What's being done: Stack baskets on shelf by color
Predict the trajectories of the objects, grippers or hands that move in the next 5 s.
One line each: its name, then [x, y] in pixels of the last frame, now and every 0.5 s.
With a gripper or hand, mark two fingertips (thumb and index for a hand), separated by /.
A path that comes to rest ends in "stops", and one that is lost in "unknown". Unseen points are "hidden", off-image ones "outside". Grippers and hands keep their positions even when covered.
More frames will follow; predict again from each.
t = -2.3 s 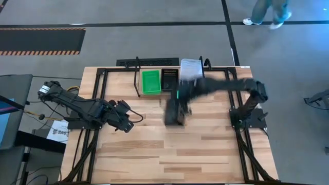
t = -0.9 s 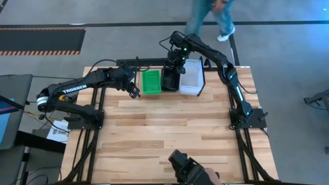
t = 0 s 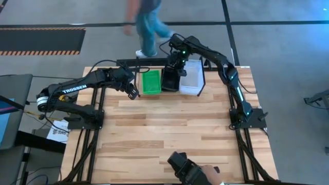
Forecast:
operator's hand: [198, 173]/[195, 165] [198, 172]/[193, 164] [193, 173]/[187, 164] outside outside outside outside outside outside outside outside
passerby's hand: [125, 33]/[127, 36] [81, 14]/[80, 21] [51, 26]/[50, 30] outside outside outside outside outside outside outside outside
robot's left gripper: [134, 88]/[134, 88] [134, 87]/[134, 87] [134, 87]/[134, 87] [136, 87]/[136, 87] [135, 88]/[135, 88] [132, 84]/[132, 84] [131, 84]/[131, 84] [130, 84]/[130, 84] [122, 89]/[122, 89] [123, 101]/[123, 101] [127, 112]/[127, 112]
robot's right gripper: [177, 72]/[177, 72] [175, 69]/[175, 69] [172, 68]/[172, 65] [184, 58]/[185, 54] [210, 54]/[210, 54] [207, 74]/[208, 74] [202, 76]/[202, 76] [206, 75]/[206, 75] [208, 71]/[208, 71] [211, 80]/[211, 80] [217, 97]/[217, 97]

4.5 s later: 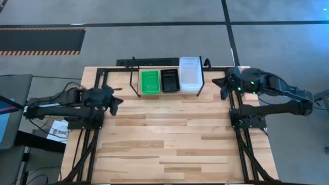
robot's left gripper: [123, 101]/[123, 101] [127, 112]/[127, 112] [126, 112]/[126, 112] [126, 109]/[126, 109] [126, 108]/[126, 108] [126, 106]/[126, 106] [130, 108]/[130, 108] [129, 114]/[129, 114] stops
robot's right gripper: [211, 80]/[211, 80] [217, 97]/[217, 97] [225, 93]/[225, 93] [216, 99]/[216, 99] [206, 105]/[206, 105] [206, 102]/[206, 102] stops

